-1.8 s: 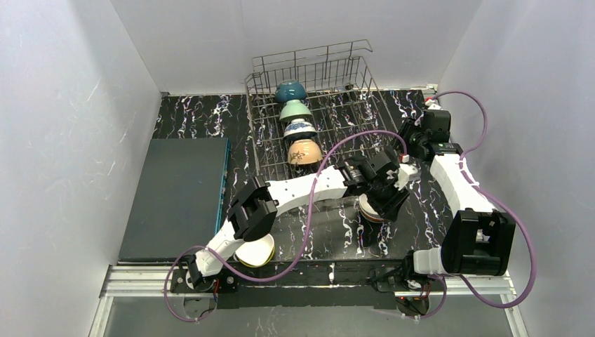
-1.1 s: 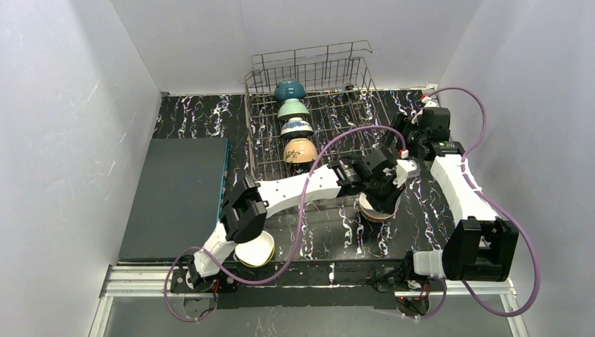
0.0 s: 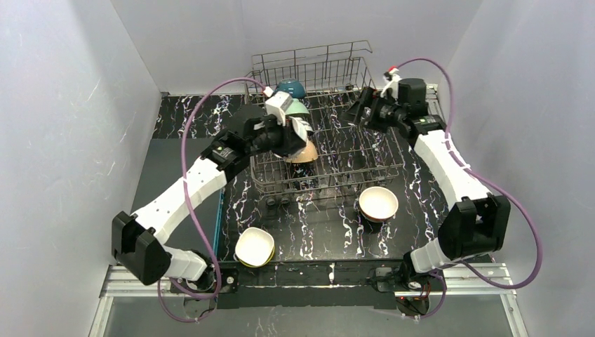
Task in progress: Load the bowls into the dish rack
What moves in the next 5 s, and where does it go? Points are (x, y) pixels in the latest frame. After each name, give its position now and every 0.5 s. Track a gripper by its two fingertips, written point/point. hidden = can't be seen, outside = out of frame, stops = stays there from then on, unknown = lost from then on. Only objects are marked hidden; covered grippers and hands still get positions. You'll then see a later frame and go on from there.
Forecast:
pale grey-white bowl: (297, 133) (285, 133) (278, 132) (276, 134) (274, 136) (285, 139) (296, 138) (301, 146) (305, 154) (303, 161) (300, 167)
robot's left gripper: (305, 142)/(305, 142) (289, 150)/(290, 150) (288, 151)/(288, 152) (286, 154)/(287, 155) (284, 157)/(285, 158) (280, 153)/(286, 160) (270, 142)/(291, 159) (249, 145)/(271, 148) (246, 154)/(266, 151) (251, 154)/(270, 152) (251, 154)/(270, 152)
robot's right gripper: (342, 116)/(360, 123) (296, 123)/(306, 125) (286, 133)/(293, 135) (280, 142)/(286, 145) (275, 145)/(281, 149) (277, 145)/(284, 148) (295, 146)/(308, 140) (309, 151)/(320, 131) (317, 170)/(317, 146) (316, 172)/(311, 148) (313, 179)/(304, 156)

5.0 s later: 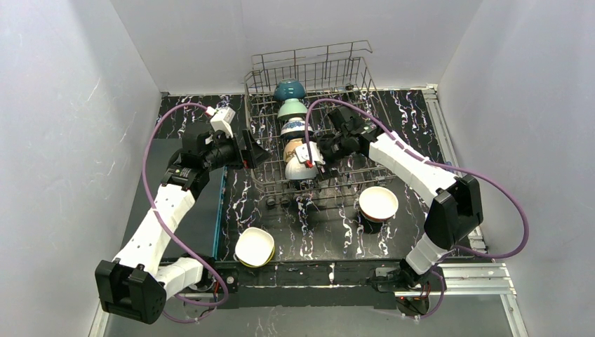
pale grey-white bowl: (300, 168) (300, 168) (300, 168) (300, 168) (298, 167) (299, 166) (302, 164) (312, 151) (323, 152) (328, 151) (329, 150)
robot's left gripper: (251, 154)/(270, 152) (251, 154)/(270, 152) (251, 154)/(270, 152) (256, 145)/(274, 144) (267, 146)/(285, 148) (267, 145)/(285, 149) (268, 148)/(285, 155) (274, 147)/(290, 156) (278, 147)/(294, 155) stops
robot's right gripper: (313, 179)/(305, 156) (314, 179)/(304, 156) (312, 179)/(301, 152) (310, 178)/(302, 152) (306, 178)/(298, 155) (302, 178)/(296, 155) (307, 178)/(304, 154) (314, 149)/(314, 149) (314, 160)/(315, 150) (333, 136)/(345, 129) (340, 150)/(347, 148)

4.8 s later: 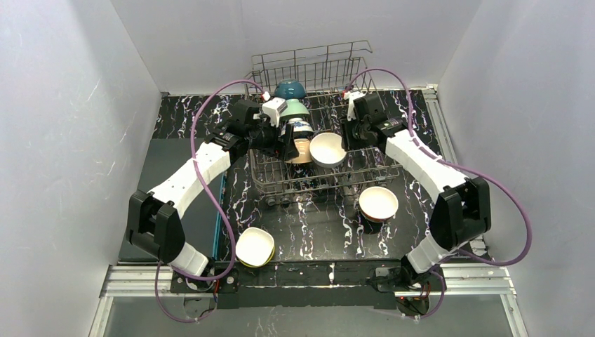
pale grey-white bowl: (328, 150) (330, 151) (340, 140) (350, 129) (350, 128) (349, 128) (348, 130) (347, 130) (344, 130) (338, 133) (335, 133)
tan bowl: (300, 151) (300, 151) (301, 150) (302, 150) hidden hidden (296, 139) stops
robot's left gripper: (282, 148)/(298, 153) (284, 154)/(302, 168) (286, 145)/(302, 162) (289, 146)/(305, 163) (287, 138)/(301, 151) (285, 133)/(298, 143) (279, 128)/(299, 142) (279, 133)/(298, 150) (280, 130)/(303, 143) (300, 132)/(316, 132) (313, 136)/(328, 134)
robot's right gripper: (342, 145)/(352, 143) (343, 152)/(344, 151) (362, 132)/(363, 131) (366, 128)/(367, 128) (363, 128)/(364, 128) (361, 128)/(363, 128) (360, 130)/(361, 130) (359, 129)/(360, 129) (355, 127)/(356, 127) (345, 126)/(346, 125) (339, 124)/(339, 124)

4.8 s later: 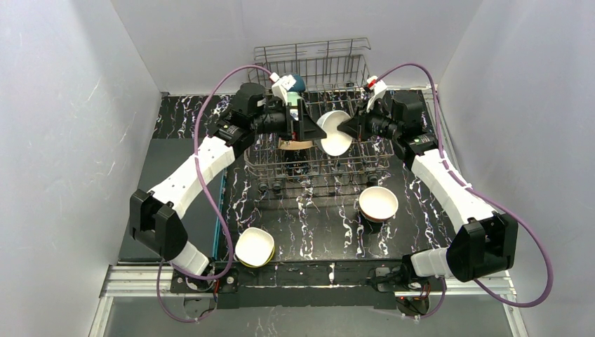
pale grey-white bowl: (335, 133) (334, 134) (332, 133) (331, 131) (335, 128) (344, 136) (349, 138) (354, 143) stops
robot's left gripper: (311, 134)/(326, 133) (321, 137)/(333, 134) (323, 138)/(332, 135) (321, 133)/(331, 131) (325, 121)/(335, 126) (338, 133)/(345, 147) (340, 129)/(346, 146) (346, 136)/(348, 152) (346, 138)/(347, 155) (344, 131)/(349, 155) (341, 130)/(345, 155)
robot's right gripper: (340, 125)/(341, 124) (337, 125)/(337, 125) (334, 127)/(342, 123) (335, 123)/(355, 115) (360, 113)/(387, 110) (366, 115)/(394, 113) stops

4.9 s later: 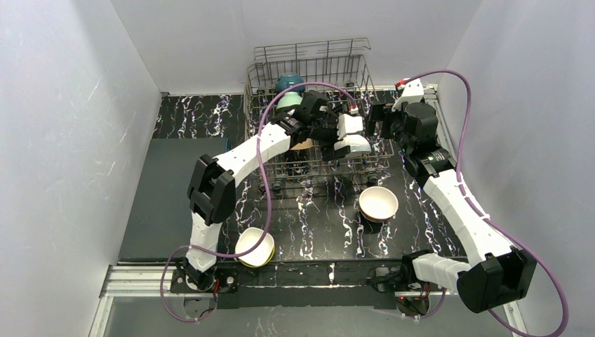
pale grey-white bowl: (354, 145) (353, 147) (353, 148) (352, 150) (350, 162) stops
robot's left gripper: (342, 130)/(346, 156) (338, 132)/(341, 158) (339, 135)/(344, 160) (336, 137)/(343, 159) (327, 132)/(340, 154) (304, 141)/(323, 158) (323, 176)/(338, 185) (326, 186)/(341, 195) (351, 197)/(367, 202) (360, 200)/(366, 201) (362, 203)/(362, 203)
robot's right gripper: (367, 116)/(396, 114) (359, 128)/(386, 124) (348, 150)/(367, 147) (346, 144)/(364, 142) (346, 150)/(366, 149) (344, 140)/(367, 138) (343, 138)/(366, 136) (345, 136)/(368, 134) (367, 125)/(395, 125) stops

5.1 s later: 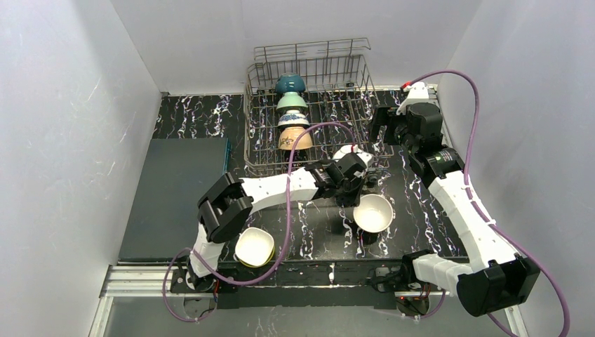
orange bowl with white interior: (373, 213) (364, 207) (345, 167) (313, 124) (305, 113) (304, 114) (303, 116) (306, 119) (319, 122) (339, 118) (356, 115)
robot's left gripper: (359, 203)/(359, 203) (349, 194)/(349, 194) (330, 160)/(330, 160) (298, 124)/(298, 124) (289, 115)/(289, 115) (289, 115)/(289, 115) (288, 118)/(288, 118) (286, 122)/(290, 119) (283, 128)/(293, 123) (314, 145)/(328, 150) (323, 163)/(327, 167)
robot's right gripper: (369, 124)/(397, 124) (362, 124)/(389, 123) (350, 124)/(374, 121) (333, 114)/(351, 114) (316, 111)/(325, 116) (312, 112)/(319, 119) (308, 113)/(313, 119) (307, 119)/(314, 123) (324, 124)/(337, 125) (347, 119)/(365, 116) (349, 120)/(367, 115)

